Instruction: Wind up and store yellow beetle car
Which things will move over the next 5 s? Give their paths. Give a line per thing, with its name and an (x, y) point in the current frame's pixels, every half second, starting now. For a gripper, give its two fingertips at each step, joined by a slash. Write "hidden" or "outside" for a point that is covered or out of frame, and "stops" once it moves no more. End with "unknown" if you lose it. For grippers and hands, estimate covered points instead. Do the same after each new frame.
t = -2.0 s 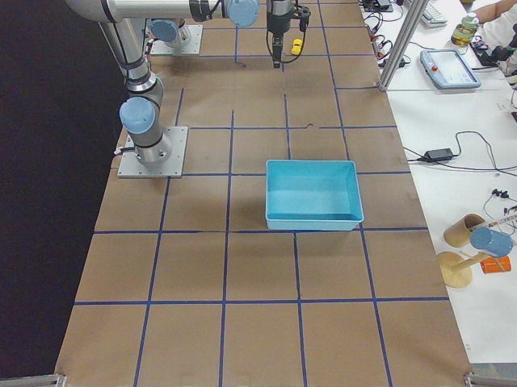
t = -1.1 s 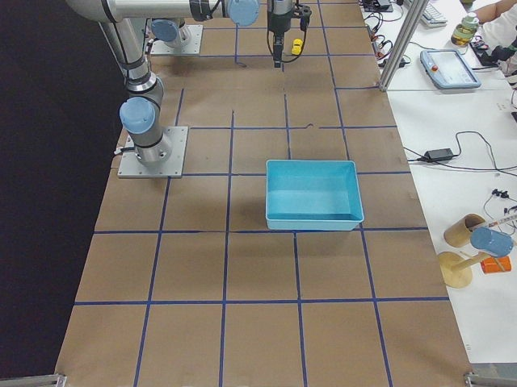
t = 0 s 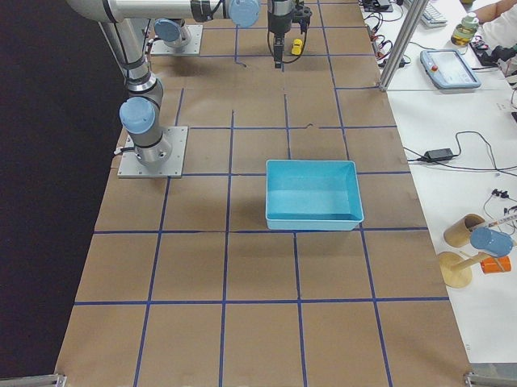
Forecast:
robot's left gripper: (301, 37)/(285, 37) (304, 42)/(288, 41) (306, 45)/(292, 45) (304, 47)/(293, 47) (303, 46)/(296, 46) (304, 46)/(296, 47) (304, 47)/(296, 48) (303, 48)/(296, 49) (303, 48)/(296, 48) (302, 45)/(295, 46) (302, 44)/(295, 44)

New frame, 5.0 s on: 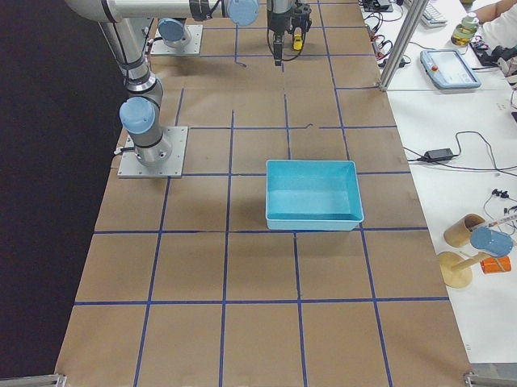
yellow beetle toy car: (297, 42) (297, 40) (297, 39) (297, 37) (297, 36) (296, 36) (297, 39) (301, 77) (305, 115) (308, 135) (311, 149)
robot's left gripper: (302, 44)/(295, 44) (302, 42)/(295, 42) (302, 41)/(294, 41) (302, 40)/(294, 40) (301, 39)/(294, 39) (301, 38)/(294, 38) (305, 34)/(293, 35) (303, 21)/(287, 25) outside/(287, 7) outside outside
robot's right gripper: (280, 51)/(278, 67) (280, 50)/(278, 66) (280, 50)/(278, 66) (280, 49)/(279, 65) (280, 48)/(279, 64) (281, 47)/(280, 63) (281, 47)/(280, 63) (279, 48)/(277, 64) (279, 50)/(277, 66) (280, 54)/(278, 70) (285, 60)/(286, 76)

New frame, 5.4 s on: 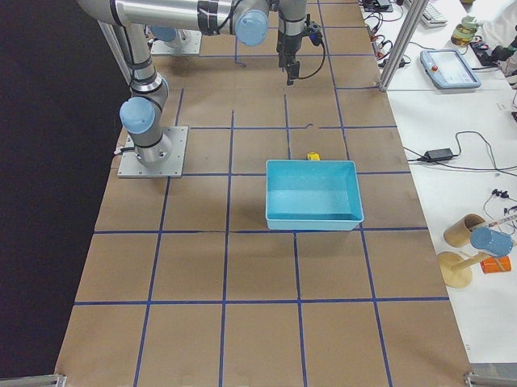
robot's right gripper: (282, 69)/(290, 86) (281, 86)/(297, 100) (289, 107)/(309, 118) (291, 118)/(314, 124) (291, 126)/(313, 129) (297, 142)/(319, 141) (301, 155)/(322, 152) (303, 158)/(324, 154) (302, 161)/(323, 158) (304, 162)/(320, 161) (310, 145)/(321, 145)

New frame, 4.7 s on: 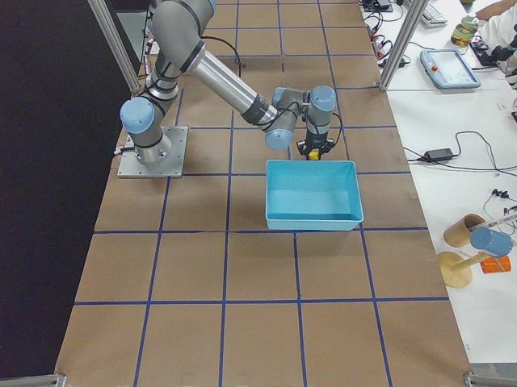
yellow beetle toy car: (313, 159) (319, 147) (320, 146) (314, 166) (311, 176) (308, 183) (304, 188) (301, 193) (298, 198) stops
robot's right gripper: (308, 160)/(318, 159) (313, 137)/(324, 137) (316, 143)/(328, 143) (310, 162)/(322, 164) (309, 171)/(319, 177) (313, 177)/(321, 186) (311, 182)/(313, 193) (305, 191)/(305, 201) (303, 194)/(302, 204) (311, 185)/(311, 205) (316, 156)/(315, 175)

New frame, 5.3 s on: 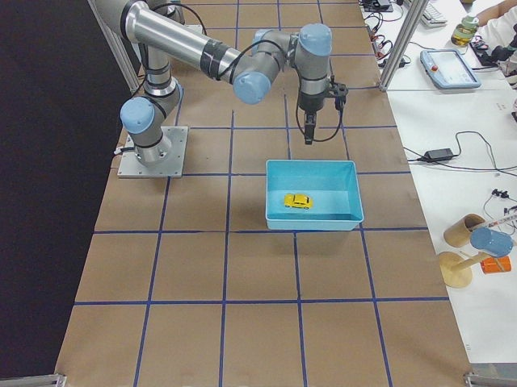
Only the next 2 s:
robot's right gripper: (310, 126)/(309, 145) (291, 79)/(292, 95) (282, 60)/(284, 75) (277, 60)/(277, 75) (275, 60)/(276, 75)

